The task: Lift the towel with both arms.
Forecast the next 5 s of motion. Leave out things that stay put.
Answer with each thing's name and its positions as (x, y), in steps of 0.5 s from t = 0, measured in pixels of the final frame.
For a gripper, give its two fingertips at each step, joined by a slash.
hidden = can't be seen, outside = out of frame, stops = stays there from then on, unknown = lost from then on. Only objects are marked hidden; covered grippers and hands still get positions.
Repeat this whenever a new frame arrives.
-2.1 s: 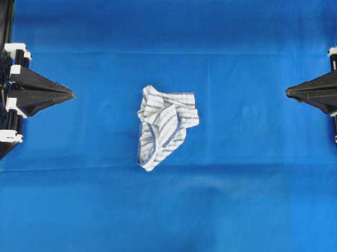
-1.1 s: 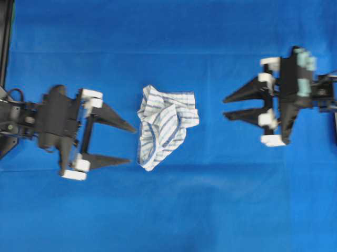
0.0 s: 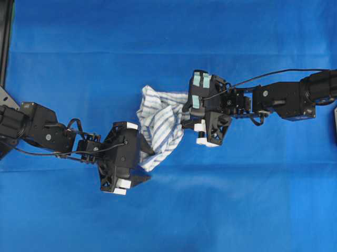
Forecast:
blue-striped white towel: (165, 124) (165, 121) (170, 113) (187, 81) (196, 52) (188, 57) (182, 72) (166, 102) stops
robot's left gripper: (155, 155)/(149, 183) (155, 152)/(154, 156) (156, 127)/(155, 132) (151, 75)/(151, 81) (144, 27)/(144, 35) (145, 30)/(145, 39) (140, 15)/(137, 79) (157, 80)/(154, 127) (144, 108)/(143, 145) (139, 116)/(140, 148) (143, 113)/(144, 141)
robot's right gripper: (182, 129)/(185, 104) (185, 121)/(186, 110) (197, 103)/(198, 91) (241, 68)/(242, 51) (276, 24)/(278, 3) (259, 33)/(262, 11) (256, 52)/outside (225, 97)/(229, 54) (197, 123)/(200, 89) (191, 135)/(193, 105) (185, 130)/(187, 103)

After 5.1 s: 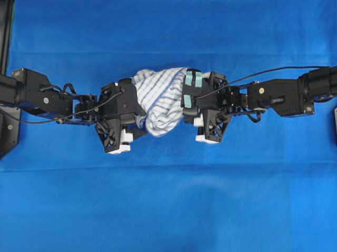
blue-striped white towel: (166, 100) (169, 101) (173, 104) (181, 79) (194, 48) (188, 69) (183, 89) (180, 101) stops
robot's left gripper: (143, 114)/(145, 137) (142, 121)/(142, 124) (146, 107)/(146, 110) (151, 84)/(151, 89) (147, 49)/(148, 54) (146, 24)/(146, 57) (146, 24)/(145, 82) (161, 84)/(159, 128) (150, 111)/(148, 146) (151, 122)/(148, 153) (151, 133)/(150, 136)
robot's right gripper: (185, 126)/(187, 104) (188, 117)/(189, 106) (195, 94)/(197, 81) (221, 61)/(223, 44) (249, 32)/(251, 11) (252, 45)/outside (250, 51)/outside (220, 105)/(223, 63) (195, 147)/(195, 113) (185, 154)/(185, 124) (183, 146)/(183, 128)

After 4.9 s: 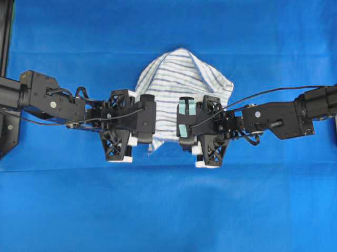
blue-striped white towel: (180, 101) (180, 98) (172, 115) (192, 85) (194, 70) (195, 62) (194, 94) (191, 144) stops
robot's left gripper: (150, 131)/(149, 140) (155, 131)/(155, 134) (163, 116)/(163, 119) (163, 68)/(163, 72) (161, 42)/(161, 47) (163, 37)/(163, 42) (148, 18)/(144, 81) (148, 48)/(144, 102) (150, 80)/(148, 121) (162, 106)/(160, 139) (162, 121)/(159, 152)
robot's right gripper: (183, 152)/(183, 126) (185, 138)/(185, 128) (190, 108)/(190, 96) (219, 57)/(221, 41) (239, 24)/(242, 4) (247, 18)/outside (244, 43)/(248, 4) (233, 71)/(239, 13) (208, 113)/(211, 71) (197, 137)/(199, 104) (196, 146)/(199, 116)

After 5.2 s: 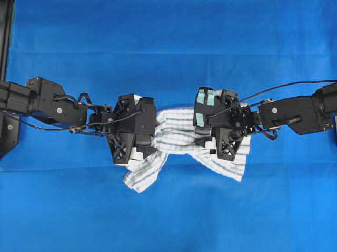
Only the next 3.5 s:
blue-striped white towel: (190, 144) (189, 143) (186, 130) (189, 105) (192, 79) (193, 67) (194, 90) (197, 127)
robot's left gripper: (160, 124)/(158, 152) (159, 136)/(158, 141) (165, 125)/(164, 131) (166, 108)/(166, 115) (166, 75)/(165, 83) (164, 67)/(164, 76) (164, 38)/(159, 100) (163, 53)/(159, 109)
robot's right gripper: (198, 147)/(200, 119) (198, 137)/(198, 128) (199, 117)/(201, 106) (218, 83)/(220, 68) (244, 45)/(246, 26) (245, 43)/(247, 24) (239, 63)/(247, 4) (232, 74)/(239, 20)

